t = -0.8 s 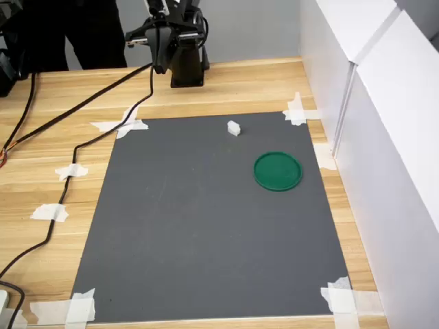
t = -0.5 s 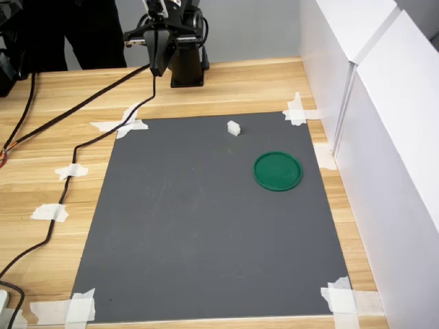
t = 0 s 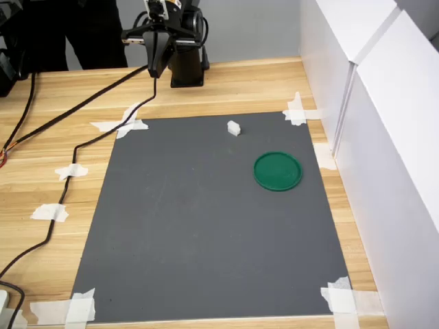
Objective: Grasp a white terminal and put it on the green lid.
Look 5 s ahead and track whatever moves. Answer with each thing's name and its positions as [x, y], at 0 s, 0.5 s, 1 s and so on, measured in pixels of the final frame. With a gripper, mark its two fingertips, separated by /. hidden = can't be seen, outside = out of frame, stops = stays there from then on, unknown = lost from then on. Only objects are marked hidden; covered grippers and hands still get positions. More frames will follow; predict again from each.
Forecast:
gripper: [156, 75]/[156, 75] [157, 76]/[157, 76] [158, 79]/[158, 79] [154, 70]/[154, 70] [149, 59]/[149, 59] [180, 65]/[171, 67] [225, 68]/[194, 83] [247, 97]/[217, 111] [248, 113]/[218, 125] [245, 119]/[221, 129] [235, 127]/[229, 129]

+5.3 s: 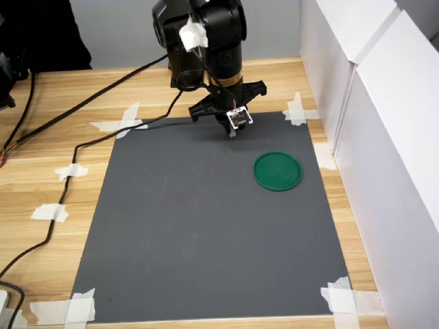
white terminal block: [233, 130] [232, 130] [231, 130] [234, 131] [249, 138] [265, 161] [268, 166] stops
gripper: [234, 127]/[229, 129] [231, 128]/[226, 130] [235, 127]/[224, 132] [232, 129]/[228, 131] [253, 133]/[247, 135] [268, 160]/[263, 163] [270, 165]/[265, 168] [278, 162]/[260, 174] [283, 129]/[263, 141] [167, 100]/[166, 100] [169, 68]/[169, 68]

